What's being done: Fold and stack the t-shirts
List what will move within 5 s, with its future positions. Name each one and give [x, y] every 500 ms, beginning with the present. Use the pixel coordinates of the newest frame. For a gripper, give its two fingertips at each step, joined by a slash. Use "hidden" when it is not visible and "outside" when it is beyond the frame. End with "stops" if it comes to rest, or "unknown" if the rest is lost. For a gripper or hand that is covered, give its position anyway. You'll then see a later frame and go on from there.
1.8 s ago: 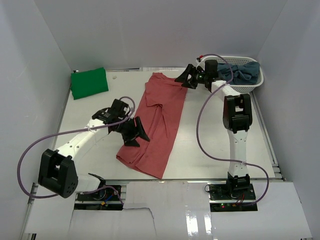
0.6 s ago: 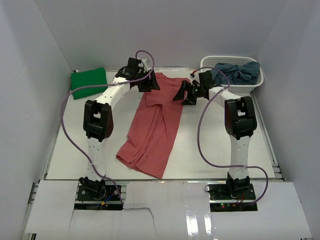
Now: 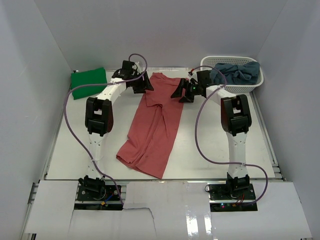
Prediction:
robot's left gripper: [146, 92]/[154, 90] [146, 95]/[153, 93] [142, 96]/[150, 94] [140, 101]/[147, 98] [137, 87]/[146, 84] [122, 106]/[131, 102] [124, 145]/[134, 140] [128, 163]/[138, 156] [129, 163]/[139, 156] [131, 164]/[140, 157] [132, 168]/[140, 162]
robot's right gripper: [172, 97]/[179, 101] [172, 97]/[180, 100] [172, 91]/[180, 95] [176, 86]/[183, 90] [177, 89]/[185, 93] [182, 116]/[191, 118] [182, 161]/[192, 163] [174, 168]/[183, 171] [177, 172]/[179, 172] stops

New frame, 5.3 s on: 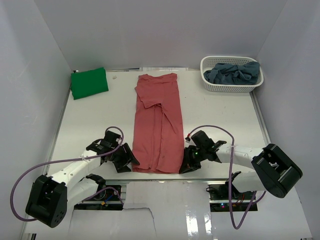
red t-shirt: [158, 125] [158, 125] [159, 126] [159, 127] [159, 127] [159, 127] [159, 122] [159, 115] [159, 112] [159, 109] [159, 107]
robot's left gripper: [131, 170]/[139, 164] [133, 169]/[136, 166] [136, 167]/[136, 167] [139, 170]/[139, 170] [140, 170]/[140, 170] [142, 164]/[142, 164] [140, 153]/[140, 153] [140, 135]/[140, 135] [140, 122]/[140, 122] [141, 113]/[141, 113] [140, 101]/[140, 101]
robot's right gripper: [179, 172]/[180, 172] [180, 172]/[181, 172] [181, 173]/[182, 173] [185, 175]/[185, 175] [184, 173]/[184, 173] [185, 169]/[185, 169] [183, 158]/[183, 158] [181, 138]/[181, 138] [180, 127]/[180, 127] [181, 112]/[181, 112] [180, 103]/[180, 103]

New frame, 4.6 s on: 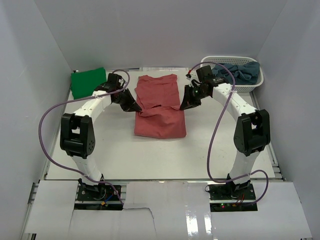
robot's left gripper: [141, 109]/[141, 109] [140, 101]/[140, 101] [140, 102]/[140, 102] [140, 100]/[140, 100] [140, 102]/[140, 102] [140, 103]/[141, 102] [134, 102]/[138, 97] [130, 83]/[135, 79] [153, 117]/[153, 117] [157, 120]/[157, 120] [157, 127]/[157, 127]
robot's right gripper: [181, 109]/[181, 109] [179, 100]/[179, 100] [178, 101]/[178, 101] [178, 99]/[178, 99] [176, 101]/[176, 101] [176, 101]/[176, 101] [178, 101]/[180, 101] [175, 91]/[177, 92] [161, 105]/[161, 105] [156, 113]/[156, 113] [155, 118]/[155, 118]

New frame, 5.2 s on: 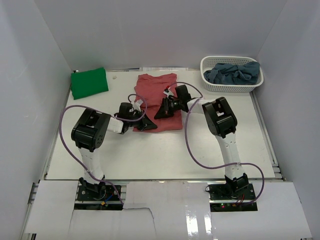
robot's left gripper: [157, 127]/[157, 127] [156, 130]/[156, 130] [156, 132]/[156, 132] [156, 133]/[156, 133] stops
robot's right gripper: [155, 117]/[155, 117] [156, 101]/[156, 101] [158, 97]/[158, 97] [153, 101]/[153, 101] [150, 108]/[150, 108] [146, 116]/[146, 116] [143, 113]/[143, 113] [143, 104]/[143, 104] [153, 95]/[154, 95] [165, 118]/[169, 118] [178, 128]/[184, 129]

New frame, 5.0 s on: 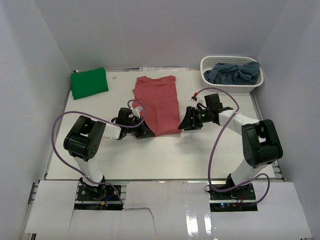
robot's left gripper: [155, 135]/[155, 135] [155, 135]/[155, 135] [155, 135]/[155, 135] [155, 135]/[155, 135] [155, 136]/[155, 136] [137, 113]/[147, 109] [128, 143]/[139, 136] [135, 147]/[142, 137] [139, 141]/[144, 131] [140, 139]/[143, 131] [138, 134]/[140, 131]
robot's right gripper: [178, 128]/[184, 129] [177, 130]/[183, 132] [176, 128]/[180, 129] [180, 130]/[180, 130] [186, 132]/[186, 132] stops

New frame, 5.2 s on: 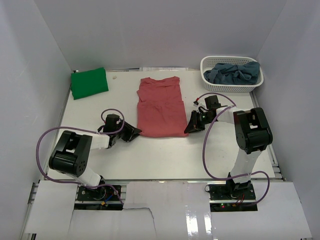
red t-shirt: [162, 109] [159, 110] [159, 123] [162, 129] [162, 125] [161, 119] [161, 114] [161, 108] [162, 102] [163, 103] [164, 109]
robot's left gripper: [138, 134]/[140, 131] [137, 136]/[137, 136] [137, 150]/[137, 150] [137, 155]/[137, 155] [139, 138]/[139, 138] [137, 122]/[137, 122] [139, 104]/[139, 104] [141, 97]/[141, 97] [142, 88]/[142, 88] [141, 96]/[141, 96] [138, 114]/[138, 114]
robot's right gripper: [185, 132]/[185, 132] [185, 132]/[185, 132] [185, 146]/[185, 146] [187, 154]/[187, 154] [184, 142]/[184, 142] [181, 124]/[181, 124] [180, 110]/[180, 110] [181, 100]/[181, 100] [182, 91]/[182, 91] [182, 100]/[182, 100] [186, 123]/[186, 123]

